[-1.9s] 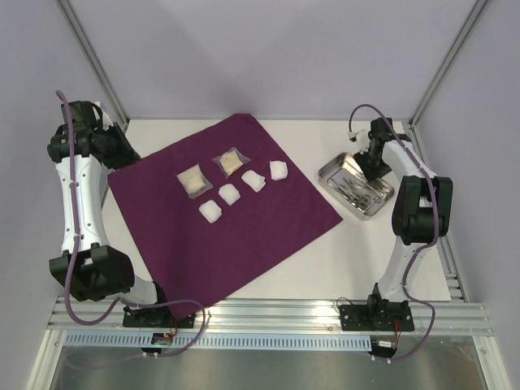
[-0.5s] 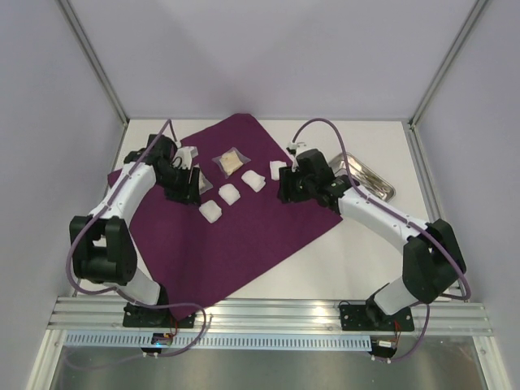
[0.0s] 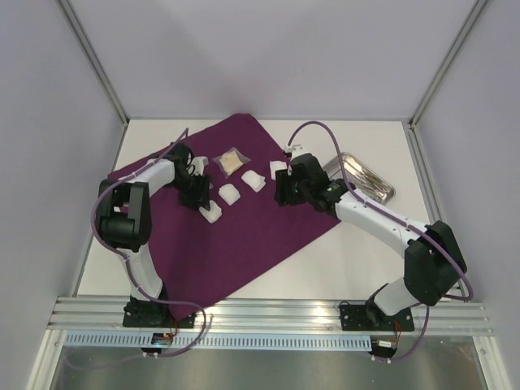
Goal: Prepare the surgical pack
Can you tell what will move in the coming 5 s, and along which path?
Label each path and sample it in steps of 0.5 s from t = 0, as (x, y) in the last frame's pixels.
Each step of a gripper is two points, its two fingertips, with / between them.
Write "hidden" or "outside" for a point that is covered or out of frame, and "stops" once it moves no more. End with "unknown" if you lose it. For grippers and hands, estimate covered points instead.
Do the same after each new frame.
white gauze pad: (210, 211) (210, 211) (213, 210) (234, 182) (234, 187) (231, 191) (230, 192) (230, 192) (230, 192) (232, 189) (245, 167)
white gauze pad: (229, 194) (229, 194) (229, 194) (229, 194) (229, 194) (229, 194) (229, 194) (229, 194) (229, 194) (231, 192) (245, 169)
robot's left gripper: (198, 209)/(210, 209) (203, 209)/(208, 208) (207, 206)/(207, 206) (229, 179)/(229, 179) (231, 188)/(231, 188) (226, 186)/(226, 186) (225, 190)/(225, 190) (225, 190)/(225, 190) (224, 190)/(224, 190) (224, 190)/(224, 190) (208, 173)/(223, 174)
robot's right gripper: (276, 197)/(288, 195) (279, 200)/(292, 196) (275, 195)/(288, 191) (274, 192)/(287, 188) (272, 195)/(285, 191) (264, 198)/(277, 194) (238, 185)/(250, 182) (231, 189)/(241, 189) (229, 192)/(236, 193) (233, 193)/(233, 193) (235, 184)/(235, 184)

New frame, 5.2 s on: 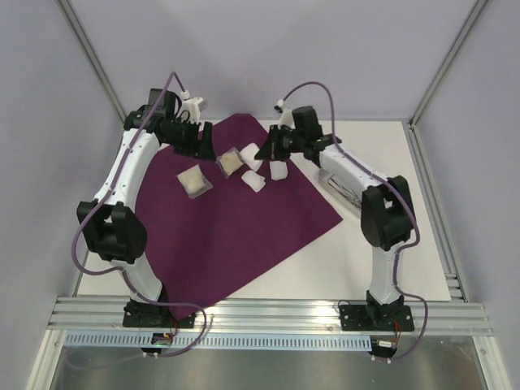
white gauze pad: (252, 156) (324, 158) (333, 176) (331, 177) (333, 177) (333, 176) hidden hidden hidden hidden hidden
white gauze pad: (252, 158) (324, 159) (333, 178) (331, 178) (333, 178) (333, 177) hidden hidden hidden hidden hidden
robot's left gripper: (199, 155)/(216, 159) (198, 165)/(214, 169) (199, 170)/(215, 173) (199, 171)/(215, 173) (199, 171)/(215, 173) (224, 169)/(238, 173) (237, 174)/(250, 175) (239, 175)/(249, 176) (239, 176)/(248, 176) (240, 176)/(248, 176) (233, 170)/(247, 173)
robot's right gripper: (258, 157)/(258, 157) (339, 170)/(339, 170) (337, 177)/(337, 177) (335, 176)/(338, 176) (337, 176)/(348, 177) (348, 155)/(364, 156) (301, 165)/(314, 167) (258, 174)/(270, 176) (258, 176)/(266, 177) (256, 180)/(258, 180) (260, 172)/(260, 172)

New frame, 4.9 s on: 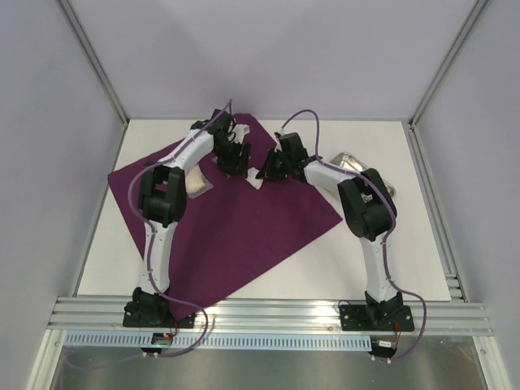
white gauze pad: (254, 178) (270, 159) (275, 167) (277, 169) (278, 169) (279, 170) (278, 170) (276, 171) (303, 169) (332, 168) (349, 168)
white gauze pad: hidden (279, 170) (279, 170) (279, 170) (279, 170) (279, 170) (279, 170) (277, 172) (304, 171) (333, 169) (349, 169)
robot's left gripper: (234, 174)/(248, 176) (232, 159)/(247, 162) (231, 161)/(246, 164) (232, 161)/(247, 164) (233, 162)/(248, 165) (232, 163)/(247, 166) (233, 164)/(248, 167) (232, 165)/(247, 168) (230, 165)/(245, 169) (229, 165)/(243, 169) (229, 170)/(243, 174)
robot's right gripper: (259, 176)/(259, 176) (276, 164)/(276, 164) (279, 167)/(279, 167) (279, 170)/(284, 174) (283, 167)/(294, 174) (280, 165)/(290, 171) (280, 169)/(284, 172) (279, 170)/(281, 171) (316, 148)/(317, 148) (347, 162)/(349, 162) (352, 166)/(353, 166)

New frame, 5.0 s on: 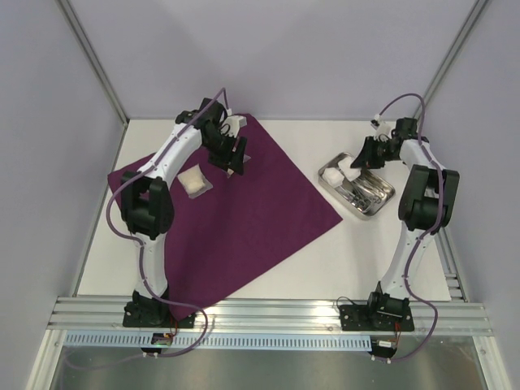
clear pouch with beige gloves: (194, 181) (194, 181) (194, 181) (194, 181) (194, 181) (194, 181) (193, 180) (191, 181) (189, 182) (199, 182) (247, 174)
robot's left gripper: (229, 170)/(243, 173) (229, 170)/(243, 174) (229, 170)/(243, 174) (228, 172)/(243, 175) (227, 172)/(242, 176) (177, 168)/(197, 171) (186, 182)/(194, 184) (191, 179)/(191, 179) (187, 184)/(188, 184) (186, 188)/(187, 188) (173, 176)/(198, 184)
robot's right gripper: (352, 166)/(354, 166) (347, 169)/(349, 169) (344, 169)/(351, 169) (350, 161)/(361, 160) (345, 182)/(346, 182) (347, 175)/(351, 176) (347, 176)/(351, 176) (289, 169)/(304, 166) (193, 181)/(210, 173) (190, 184)/(192, 184) (252, 169)/(252, 169)

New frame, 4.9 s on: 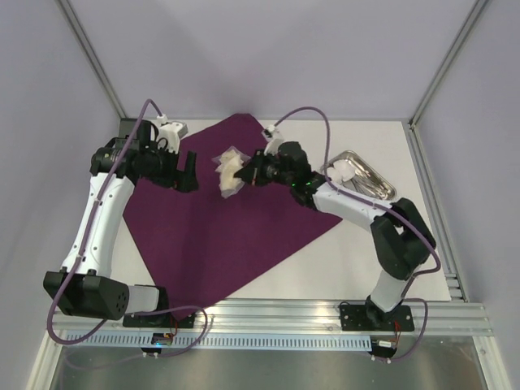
clear pouch with beige gloves: (231, 175) (350, 171) (354, 180) (357, 186) (357, 187) hidden hidden (357, 187) stops
clear pouch with beige gloves: (231, 162) (231, 162) (231, 162) (231, 162) (231, 162) (231, 162) (231, 162) (231, 162) (231, 162) (302, 177) (371, 191)
robot's left gripper: (174, 179)/(198, 186) (173, 177)/(197, 185) (174, 178)/(198, 186) (174, 179)/(199, 186) (175, 178)/(199, 186) (171, 182)/(196, 190) (165, 192)/(190, 200) (165, 191)/(190, 199) (165, 189)/(190, 197) (167, 188)/(191, 197) (170, 190)/(194, 199)
robot's right gripper: (236, 174)/(236, 174) (362, 177)/(362, 177) (363, 186)/(363, 186) (363, 185)/(369, 195) (370, 174)/(375, 178) (306, 156)/(321, 161) (249, 166)/(261, 173) (238, 160)/(248, 167) (239, 163)/(239, 163) (292, 144)/(292, 144) (378, 189)/(378, 189)

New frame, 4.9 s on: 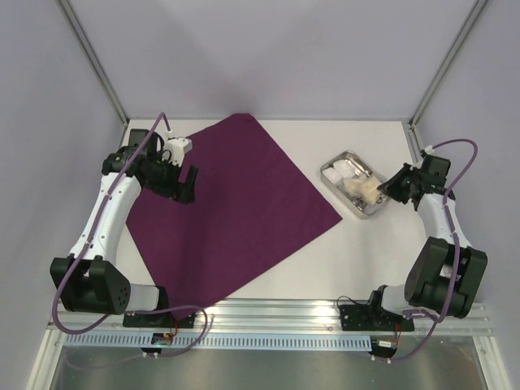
clear pouch with beige gloves: (371, 190) (369, 198) (372, 201) (374, 201) (374, 201) (374, 202) (374, 202) (373, 202) (374, 203) (372, 202) (362, 197)
steel instrument tray: (358, 184) (359, 185) (360, 187) (360, 187) (360, 187) (360, 187) (360, 187) (360, 188) (361, 188) (359, 187) (348, 183)
robot's right gripper: (378, 187)/(378, 187) (376, 198)/(376, 198) (380, 187)/(389, 195) (397, 179)/(406, 185) (353, 198)/(363, 195) (354, 201)/(361, 199) (350, 204)/(355, 202) (349, 206)/(351, 204) (349, 204)/(350, 204) (350, 202)/(350, 202) (341, 197)/(341, 197)

